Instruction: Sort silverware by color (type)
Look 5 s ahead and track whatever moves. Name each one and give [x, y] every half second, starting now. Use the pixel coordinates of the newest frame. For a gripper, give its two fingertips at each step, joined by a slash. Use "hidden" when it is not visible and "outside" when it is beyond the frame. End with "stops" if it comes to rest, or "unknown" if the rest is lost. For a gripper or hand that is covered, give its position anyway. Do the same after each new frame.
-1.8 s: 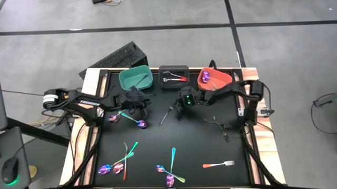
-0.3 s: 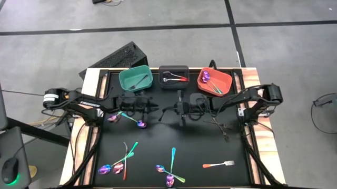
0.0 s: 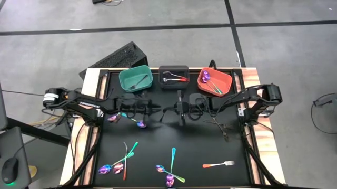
black fork: [166, 112] [165, 112] [164, 112] [160, 106] [157, 100] [153, 100] [154, 101] [158, 101] [164, 101] [166, 103] [167, 106]
left gripper: [161, 110]/[161, 106] [162, 110]/[162, 106] [165, 109]/[165, 107] [163, 103]/[163, 102] [162, 98]/[161, 96] [154, 94]/[153, 92] [155, 96]/[154, 94] [156, 97]/[154, 93] [157, 99]/[154, 92] [161, 106]/[159, 97] [165, 113]/[164, 103]
right gripper: [166, 109]/[166, 108] [166, 109]/[166, 108] [166, 109]/[166, 107] [168, 105]/[169, 100] [171, 101]/[172, 93] [162, 105]/[163, 98] [155, 108]/[156, 104] [162, 107]/[162, 105] [170, 107]/[171, 105] [170, 108]/[170, 106] [169, 109]/[169, 107]

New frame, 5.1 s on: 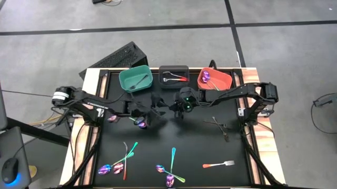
black fork: [167, 106] [169, 104] [170, 101] [161, 90] [145, 79] [139, 79] stops
left gripper: [166, 113]/[164, 103] [169, 107]/[167, 100] [166, 101]/[165, 98] [155, 89]/[154, 87] [140, 80]/[139, 78] [138, 82]/[137, 76] [143, 85]/[141, 78] [148, 90]/[146, 83] [151, 96]/[150, 90] stops
right gripper: [168, 109]/[168, 107] [168, 106]/[168, 104] [168, 103]/[168, 100] [170, 100]/[172, 95] [171, 100]/[174, 95] [173, 103]/[175, 98] [188, 108]/[190, 103] [201, 116]/[205, 111] [207, 123]/[210, 118] stops

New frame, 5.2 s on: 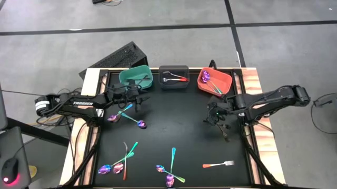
iridescent purple spoon: [135, 121] [135, 121] [135, 121] [135, 121] [135, 120] [136, 119] [142, 114] [153, 106] [162, 104] [164, 101] [164, 101]
left gripper: [151, 97]/[149, 91] [149, 93]/[146, 87] [147, 87]/[143, 81] [147, 97]/[146, 91] [141, 112]/[140, 105] [135, 122]/[135, 117] [140, 116]/[140, 114] [154, 106]/[153, 105] [159, 105]/[159, 103] [161, 102]/[161, 101] [162, 102]/[161, 100]
right gripper: [209, 123]/[211, 118] [209, 123]/[212, 118] [210, 122]/[213, 116] [208, 119]/[211, 114] [204, 113]/[207, 108] [200, 107]/[203, 103] [193, 105]/[196, 101] [174, 106]/[176, 101] [169, 106]/[170, 100] [168, 104]/[170, 99] [168, 103]/[170, 99]

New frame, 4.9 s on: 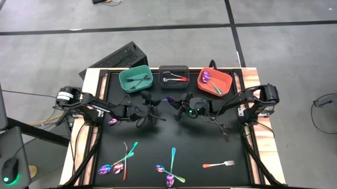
iridescent purple spoon: [164, 101] [164, 103] [170, 101] [197, 80] [218, 82] [219, 79] [218, 79] [215, 81] [214, 86] stops
left gripper: [162, 102]/[161, 100] [162, 104]/[161, 102] [160, 105]/[158, 99] [154, 98]/[151, 93] [153, 97]/[150, 93] [154, 97]/[150, 93] [154, 97]/[150, 93] [153, 97]/[150, 93] [154, 97]/[150, 93] [160, 103]/[157, 99] [162, 114]/[161, 110]
right gripper: [168, 103]/[170, 99] [167, 103]/[168, 101] [175, 102]/[176, 100] [203, 82]/[204, 80] [223, 84]/[225, 82] [224, 81]/[225, 79] [223, 82]/[224, 80] [221, 85]/[223, 83] [218, 87]/[222, 83] [204, 88]/[210, 84] [197, 85]/[201, 79]

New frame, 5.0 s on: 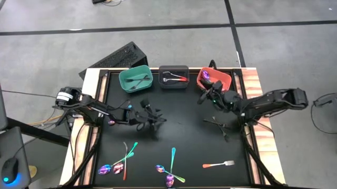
left gripper: [162, 114]/[161, 110] [163, 111]/[161, 106] [164, 112]/[163, 107] [165, 111]/[164, 106] [167, 105]/[166, 100] [166, 104]/[164, 98] [164, 111]/[163, 105] [153, 108]/[152, 103] [154, 111]/[152, 106] [162, 120]/[161, 114] [157, 113]/[156, 108]
right gripper: [197, 85]/[201, 79] [187, 103]/[189, 99] [196, 112]/[198, 108] [204, 125]/[207, 120] [202, 126]/[205, 120] [203, 124]/[206, 118] [200, 120]/[204, 115] [202, 115]/[205, 110] [206, 127]/[209, 121] [211, 148]/[213, 142] [213, 159]/[215, 152]

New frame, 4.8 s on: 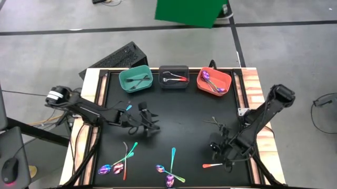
silver fork with red handle: [219, 164] [219, 164] [219, 165] [219, 163] [218, 161] [213, 149] [202, 113] [182, 102] [170, 97] [168, 97] [167, 99]
left gripper: [159, 121]/[158, 115] [154, 101]/[152, 97] [155, 103]/[153, 98] [155, 102]/[153, 98] [155, 102]/[153, 98] [156, 103]/[154, 99] [160, 108]/[158, 103] [160, 105]/[159, 100] [163, 101]/[162, 96] [165, 101]/[164, 95] [166, 101]/[164, 97]
right gripper: [212, 154]/[214, 147] [214, 166]/[215, 159] [217, 167]/[218, 162] [217, 165]/[217, 161] [215, 162]/[216, 159] [210, 150]/[211, 148] [201, 114]/[203, 112] [182, 103]/[184, 102] [171, 98]/[172, 96] [168, 98]/[169, 97] [167, 100]/[168, 98]

